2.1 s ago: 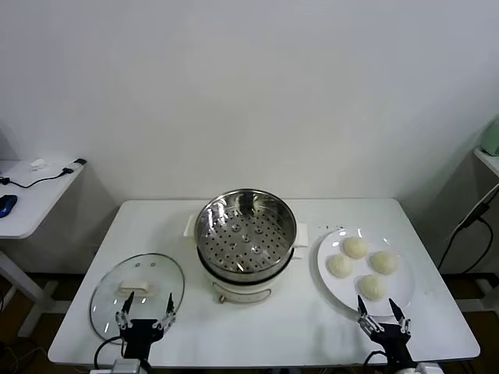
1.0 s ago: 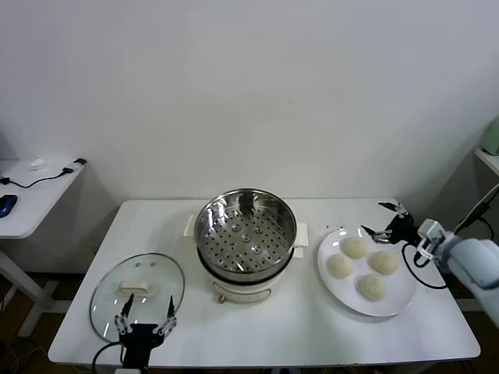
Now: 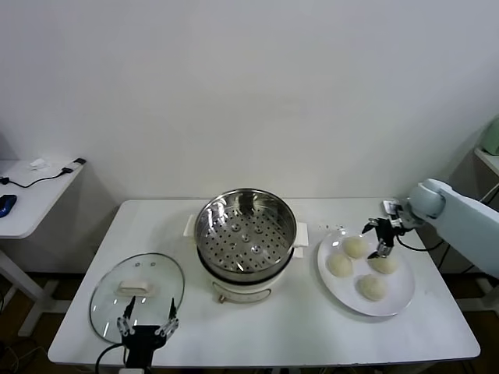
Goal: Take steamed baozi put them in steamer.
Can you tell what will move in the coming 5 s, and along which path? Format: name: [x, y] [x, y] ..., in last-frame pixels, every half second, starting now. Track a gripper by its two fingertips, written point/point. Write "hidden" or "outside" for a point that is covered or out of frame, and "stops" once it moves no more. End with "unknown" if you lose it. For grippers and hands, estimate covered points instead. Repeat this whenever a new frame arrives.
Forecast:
white baozi: [355, 247] [355, 247] [354, 247] [349, 219] [312, 217] [274, 215] [248, 215] stops
robot's left gripper: [133, 297]/[170, 298] [136, 297]/[172, 298] [135, 296]/[172, 297] [135, 295]/[172, 296] [136, 289]/[173, 291] [132, 289]/[171, 290] [131, 289]/[170, 290] stops
robot's right gripper: [363, 233]/[368, 257] [359, 234]/[364, 258] [357, 237]/[361, 256] [340, 194]/[348, 214] [269, 189]/[289, 206] [247, 206]/[269, 214] [237, 208]/[259, 215] [237, 196]/[263, 207] [309, 181]/[327, 206] [349, 231]/[355, 259] [347, 250]/[349, 276]

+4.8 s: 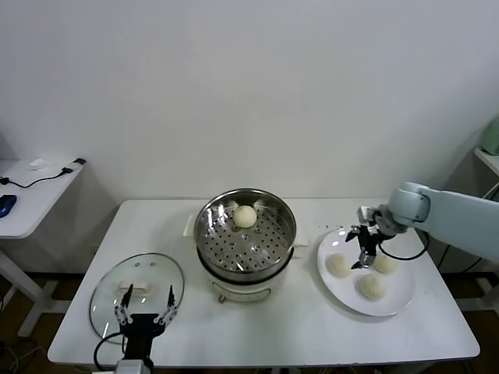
white baozi: [339, 265] [339, 265] [341, 248] [310, 213] [254, 195] [225, 225] [218, 233] stops
robot's left gripper: [131, 285]/[169, 286] [130, 286]/[168, 287] [131, 284]/[169, 285] [133, 282]/[171, 283] [127, 278]/[166, 278] [131, 278]/[169, 279] [131, 279]/[169, 279] [129, 278]/[168, 279] [130, 275]/[169, 275] [127, 278]/[166, 278] [127, 281]/[165, 281]
robot's right gripper: [350, 244]/[353, 271] [343, 251]/[344, 276] [345, 244]/[347, 264] [315, 183]/[317, 204] [246, 188]/[247, 210] [225, 219]/[226, 241] [221, 219]/[222, 244] [249, 191]/[253, 218] [340, 216]/[348, 244] [371, 256]/[378, 285] [375, 272]/[382, 300]

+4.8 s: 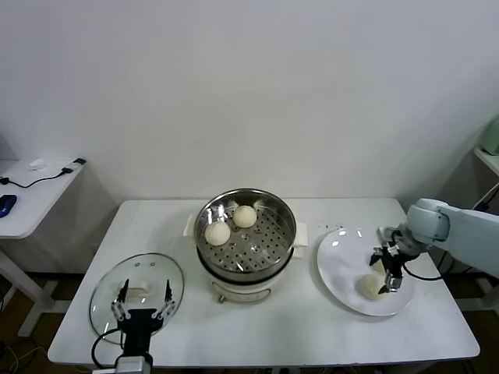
white baozi: [372, 287] [364, 264] [356, 241] [342, 225] [303, 237] [264, 249] [240, 257] stops
robot's right gripper: [375, 267]/[382, 296] [373, 274]/[380, 302] [371, 261]/[378, 283] [319, 194]/[333, 214] [254, 213]/[276, 226] [233, 248]/[258, 255] [224, 251]/[254, 259] [261, 204]/[289, 220] [352, 200]/[369, 225] [382, 235]/[394, 260] [383, 247]/[391, 272]

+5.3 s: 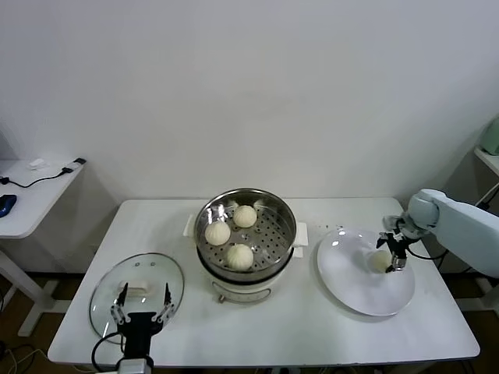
white baozi: [382, 262] [379, 246] [342, 209] [274, 206] [267, 232] [268, 237] stops
robot's left gripper: [126, 284]/[164, 284] [127, 281]/[166, 281] [126, 278]/[166, 278] [123, 279]/[163, 278] [121, 278]/[161, 277] [121, 276]/[161, 276] [118, 277]/[158, 276] [122, 277]/[161, 277] [119, 278]/[159, 279] [115, 279]/[155, 281] [111, 275]/[140, 286]
robot's right gripper: [381, 247]/[389, 270] [380, 236]/[387, 257] [332, 189]/[338, 211] [272, 198]/[278, 221] [267, 222]/[273, 244] [269, 222]/[275, 248] [262, 203]/[266, 229] [294, 136]/[279, 160] [356, 164]/[331, 177] [402, 236]/[373, 239] [402, 270]/[373, 268]

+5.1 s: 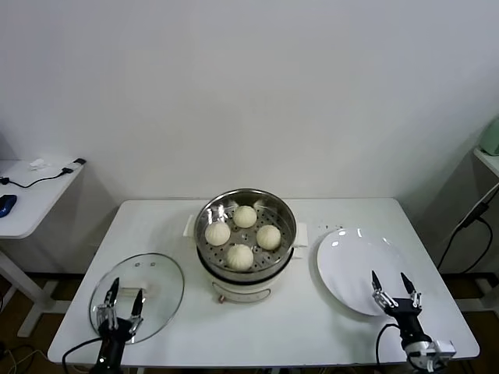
glass lid with white handle: [136, 298] [136, 298] [137, 297] [137, 297] [133, 294] [120, 277] [126, 244] [173, 227] [225, 226] [254, 227] [252, 231]
robot's left gripper: [116, 279]/[140, 290] [117, 285]/[130, 298] [120, 274]/[131, 287] [123, 275]/[128, 284] [127, 278]/[128, 279] [105, 264]/[107, 265] [101, 223]/[103, 225] [157, 202]/[158, 204] [215, 202]/[216, 204] [244, 199]/[244, 201] [244, 206]/[245, 207]
robot's right gripper: [402, 274]/[373, 271] [405, 284]/[376, 280] [409, 290]/[379, 285] [406, 293]/[376, 289] [404, 296]/[375, 291] [401, 297]/[372, 294] [395, 298]/[366, 296] [394, 300]/[364, 298] [398, 302]/[368, 300] stops

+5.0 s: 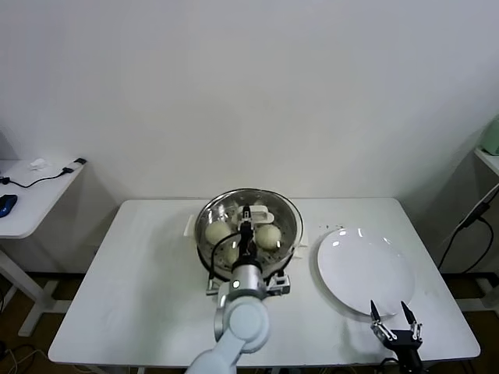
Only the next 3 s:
robot's left gripper: [244, 206]/[245, 207] [239, 206]/[239, 208] [239, 207]/[239, 210] [240, 201]/[243, 217] [231, 197]/[248, 219] [155, 209]/[192, 221] [116, 239]/[150, 242]
robot's right gripper: [402, 302]/[371, 300] [401, 303]/[370, 302] [400, 302]/[370, 301] [398, 299]/[368, 298] [404, 298]/[373, 295] [412, 296]/[379, 293] [413, 295]/[381, 291]

